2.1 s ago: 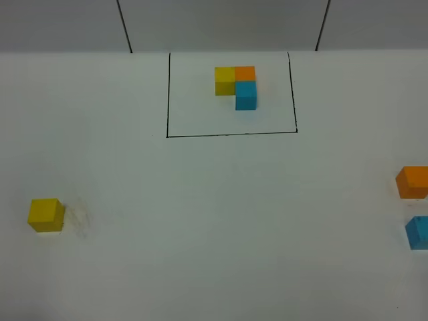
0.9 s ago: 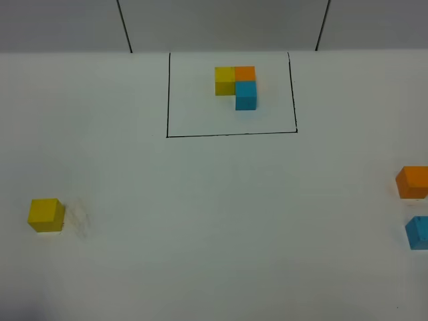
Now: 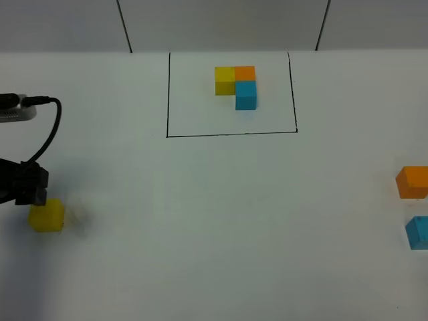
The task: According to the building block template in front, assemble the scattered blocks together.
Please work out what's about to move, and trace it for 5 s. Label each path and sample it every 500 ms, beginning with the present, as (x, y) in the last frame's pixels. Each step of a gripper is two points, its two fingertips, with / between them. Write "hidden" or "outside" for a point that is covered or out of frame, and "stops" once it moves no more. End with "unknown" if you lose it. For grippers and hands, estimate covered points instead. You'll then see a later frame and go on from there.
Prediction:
yellow cube: (46, 215) (46, 215) (45, 215) (82, 191) (157, 160) (205, 159) (209, 165) (212, 170) (214, 174) stops
left gripper: (37, 202)/(0, 206) (60, 208)/(7, 212) (62, 213)/(19, 214) (93, 188)/(66, 193) (166, 154)/(149, 169) (212, 151)/(201, 172) (215, 156)/(206, 179) (218, 160)/(211, 186) (195, 132)/(184, 158) (167, 97)/(148, 120) outside

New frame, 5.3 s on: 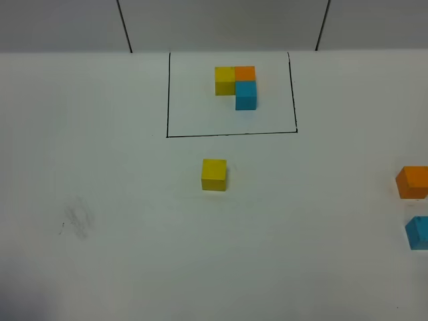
orange cube: (413, 182) (413, 182) (413, 182) (413, 182) (413, 182) (413, 182) (413, 182) (413, 182) (413, 182) (413, 182) (394, 170)
right gripper: outside outside outside outside outside outside outside outside (401, 179)/(427, 183) (397, 184)/(427, 184) (380, 166)/(404, 178)

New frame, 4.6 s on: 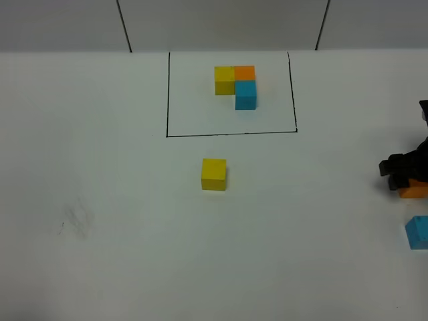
orange cube: (413, 182) (382, 166) (280, 167) (247, 172) (241, 170) (239, 171) (238, 173) (237, 174) stops
right gripper: (396, 186)/(427, 185) (371, 158)/(390, 175) (278, 154)/(276, 176) (245, 158)/(243, 181) (240, 157)/(238, 180) (239, 158)/(238, 181) (237, 160)/(236, 184) (236, 161)/(235, 186) (236, 164)/(235, 188) (242, 157)/(253, 178) (304, 169)/(332, 180)

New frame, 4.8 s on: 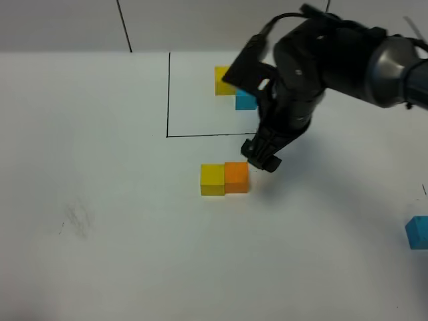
blue cube: (423, 233) (423, 233) (423, 233) (422, 231) (421, 230) (352, 214) (289, 225) (256, 223) (237, 212) (238, 204) (238, 205)
right gripper: (248, 150)/(272, 167) (387, 198)/(422, 199) (402, 223)/(427, 225) (406, 227)/(427, 227) (411, 232)/(427, 230) (346, 206)/(358, 225) (275, 222)/(304, 230) (239, 225)/(273, 226) (221, 216)/(254, 216) (221, 207)/(254, 207) (222, 207)/(255, 207)

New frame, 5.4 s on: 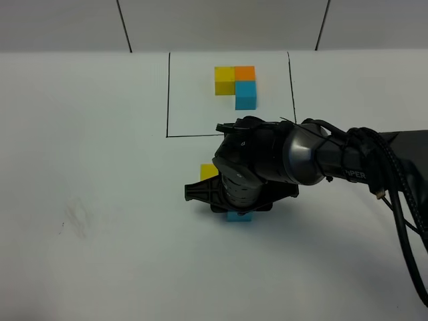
right gripper: (223, 208)/(255, 208) (217, 204)/(251, 203) (215, 203)/(254, 203) (227, 190)/(269, 191) (278, 142)/(313, 151) (328, 93)/(356, 111) (366, 57)/(389, 81) outside outside outside outside

